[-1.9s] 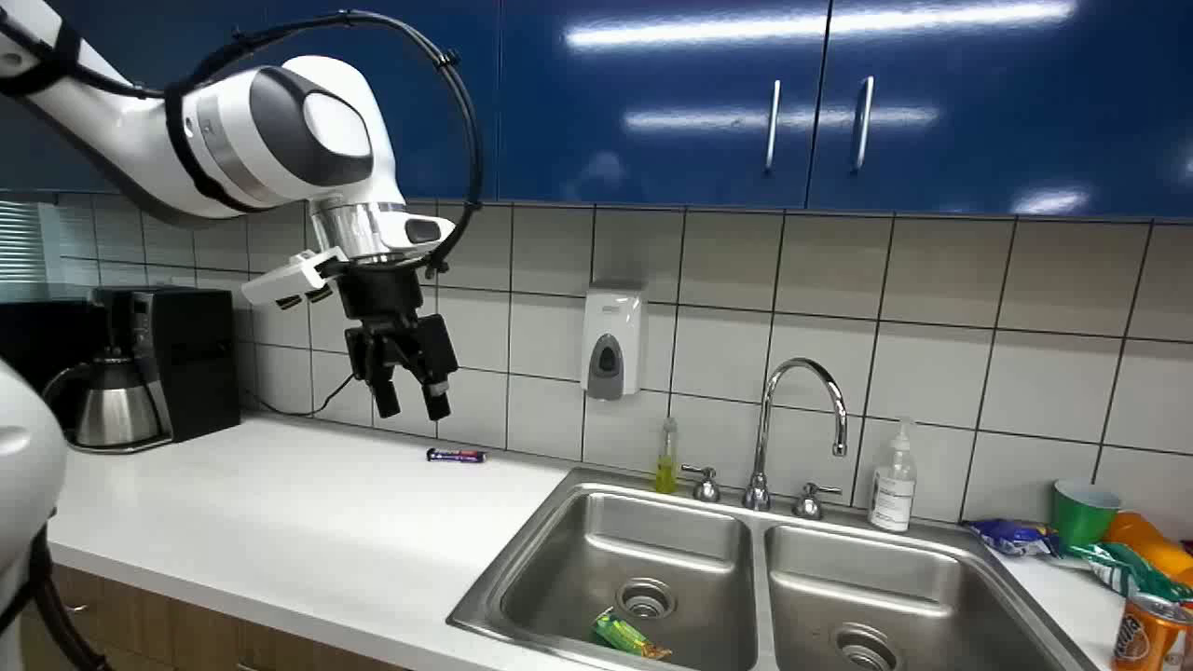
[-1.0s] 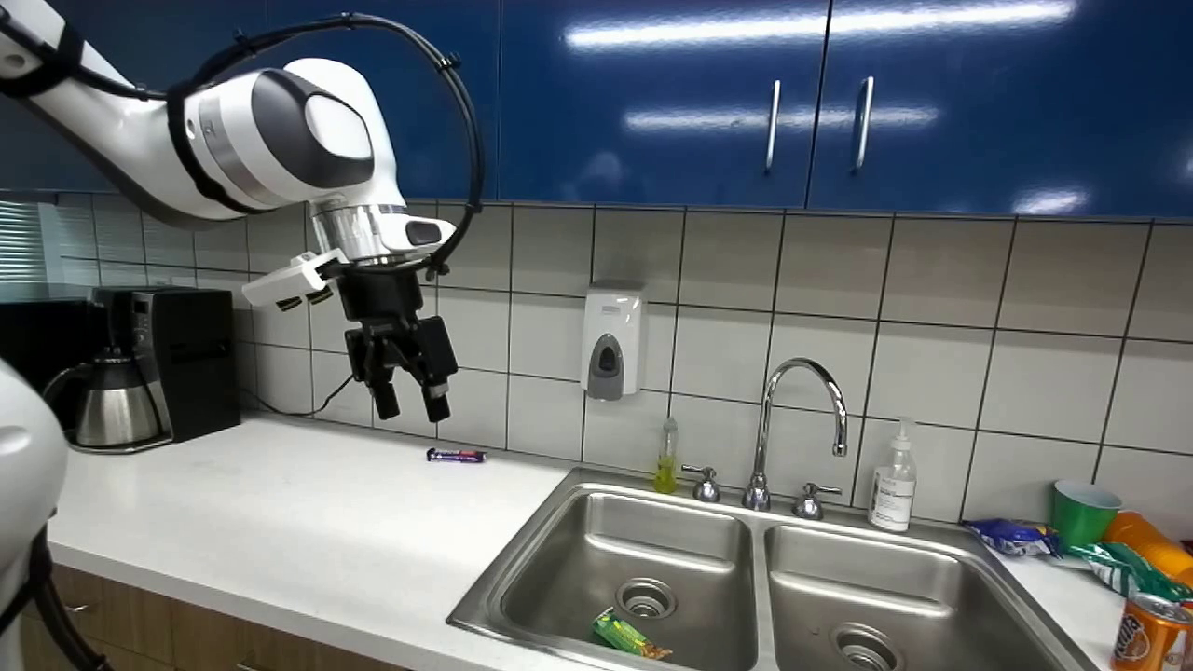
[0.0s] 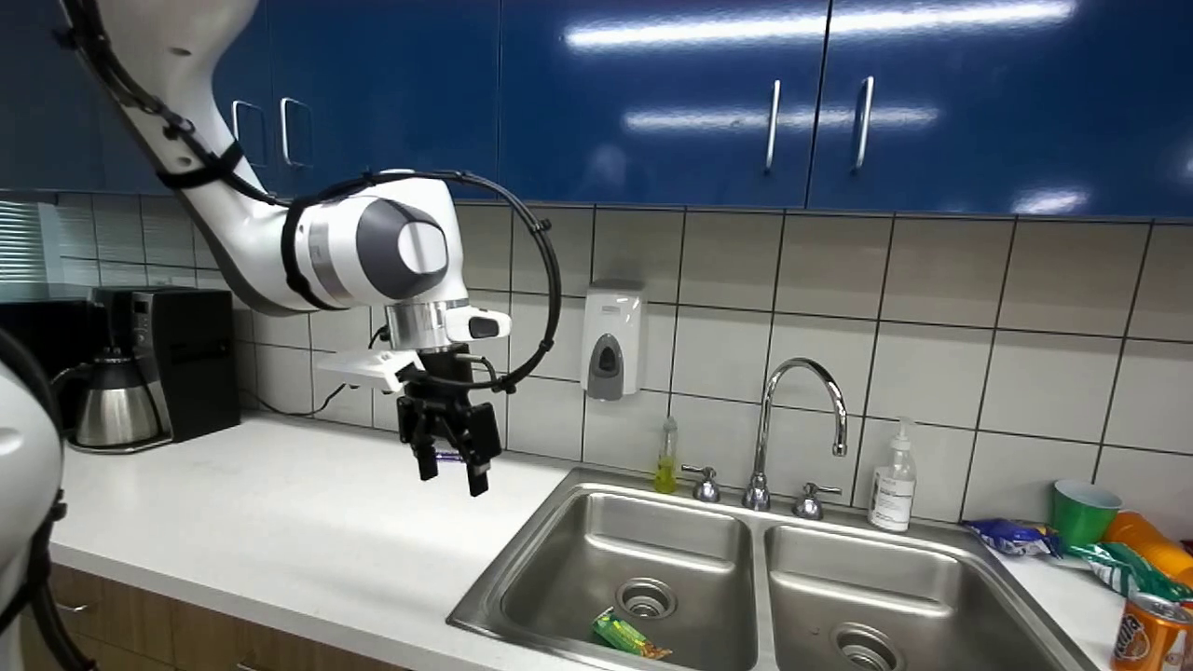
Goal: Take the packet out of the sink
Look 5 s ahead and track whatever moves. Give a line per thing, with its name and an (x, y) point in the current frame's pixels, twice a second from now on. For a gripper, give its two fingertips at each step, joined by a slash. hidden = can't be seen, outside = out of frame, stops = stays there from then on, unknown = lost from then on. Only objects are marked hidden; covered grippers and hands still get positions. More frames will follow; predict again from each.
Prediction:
gripper: (481, 491)/(431, 479) (517, 517)/(466, 504) (554, 536)/(503, 525) (574, 555)/(521, 544) (595, 565)/(540, 556) (610, 574)/(554, 569) (615, 577)/(558, 573) (615, 576)/(558, 573) (616, 581)/(559, 577) (622, 593)/(564, 590) (621, 606)/(565, 606)

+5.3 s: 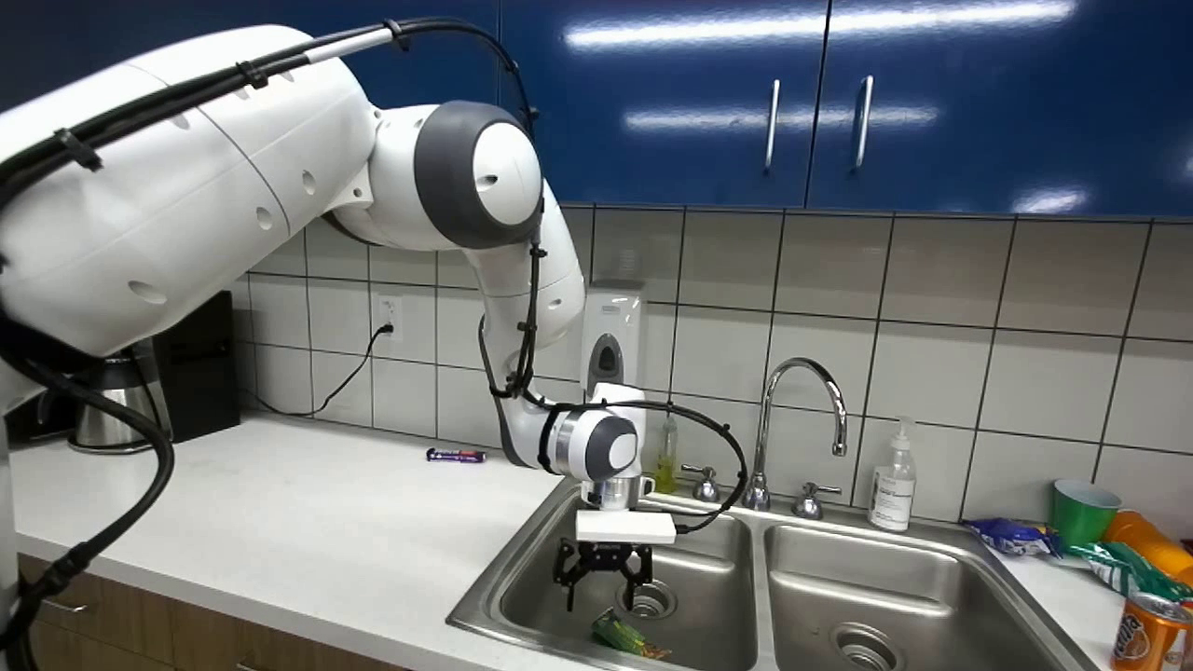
green snack packet: (628, 636) (628, 636) (628, 636) (628, 636) (628, 636) (628, 636) (630, 636) (633, 637) (635, 637) (638, 627) (641, 613)
gripper: (626, 608)/(572, 611) (632, 610)/(580, 615) (639, 616)/(589, 622) (644, 625)/(596, 632) (647, 628)/(600, 636) (649, 633)/(602, 640) (649, 637)/(606, 643) (642, 645)/(619, 648) (643, 643)/(621, 645) (647, 631)/(626, 633) (648, 615)/(625, 616)

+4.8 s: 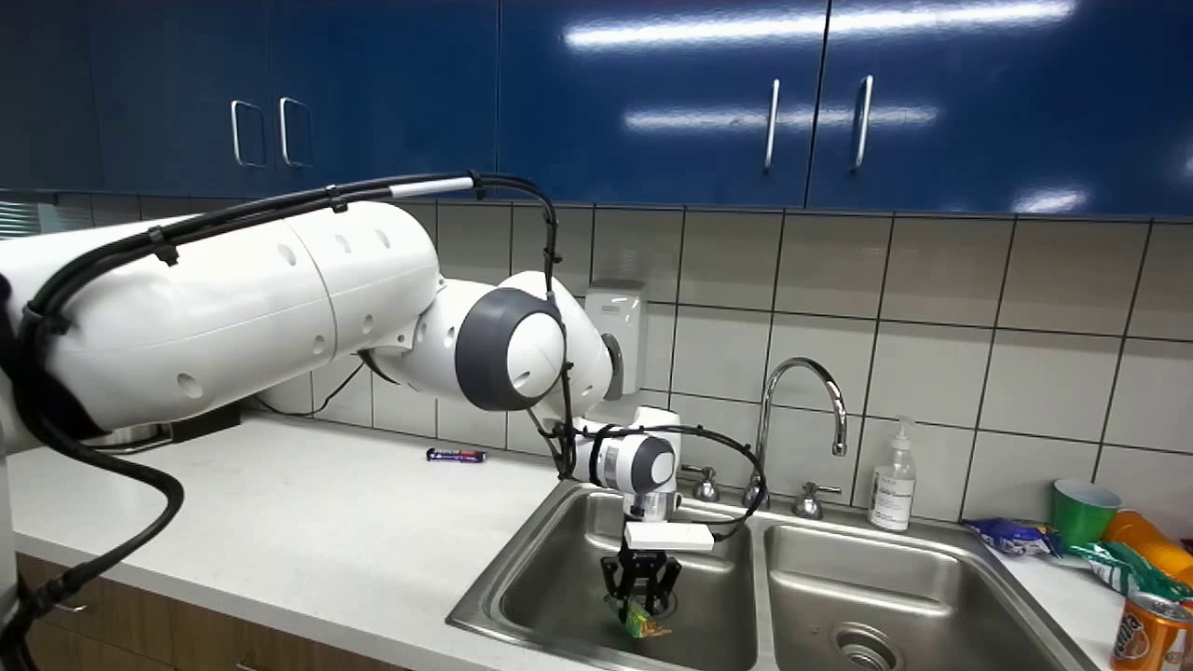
green snack packet: (639, 619) (645, 605) (644, 590) (644, 574) (641, 559) (629, 545) (616, 537) (602, 529) (585, 522) (559, 519) (522, 522)
gripper: (648, 621)/(625, 623) (651, 608)/(628, 609) (657, 594)/(634, 594) (656, 579)/(632, 579) (654, 567)/(630, 567) (642, 554)/(618, 554) (631, 546)/(605, 545) (620, 537)/(593, 537) (602, 527)/(575, 529) (576, 528)/(548, 531) (536, 526)/(509, 532)

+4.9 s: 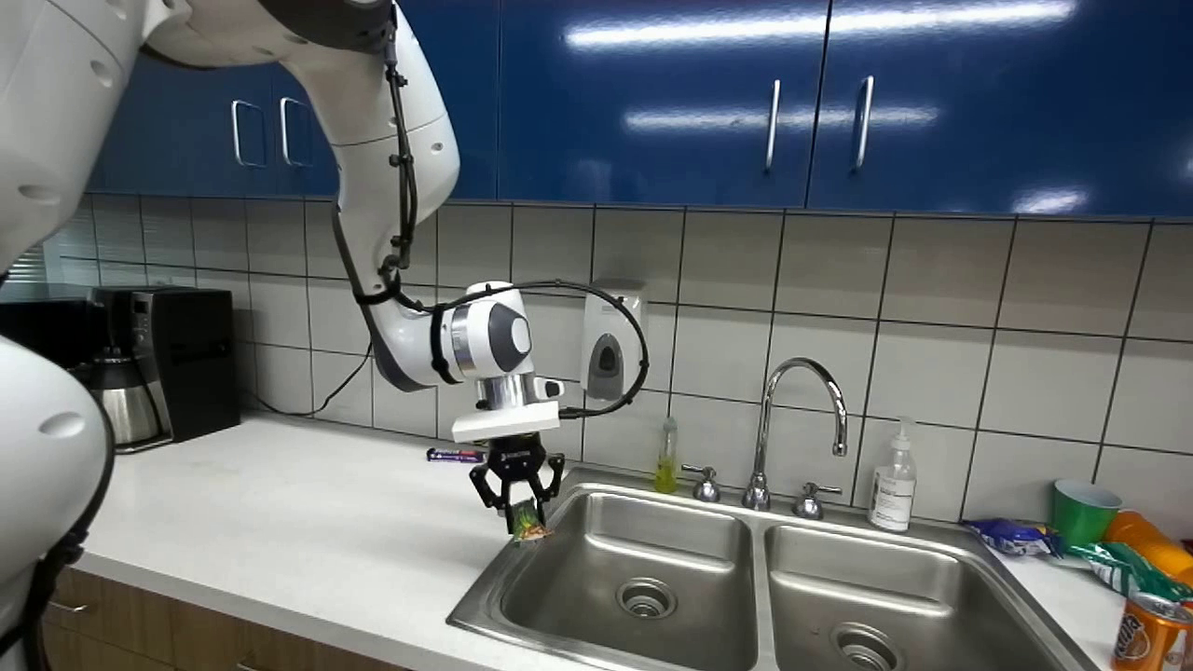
green snack packet: (528, 522) (489, 528) (458, 543) (432, 556) (419, 564) stops
gripper: (541, 527)/(514, 532) (506, 530)/(478, 536) (472, 549)/(444, 555) (444, 560)/(416, 566) (431, 566)/(402, 571) (431, 569)/(397, 575) (444, 559)/(384, 569) (456, 542)/(398, 552) (489, 529)/(433, 534) (521, 526)/(467, 527) (541, 530)/(490, 526)

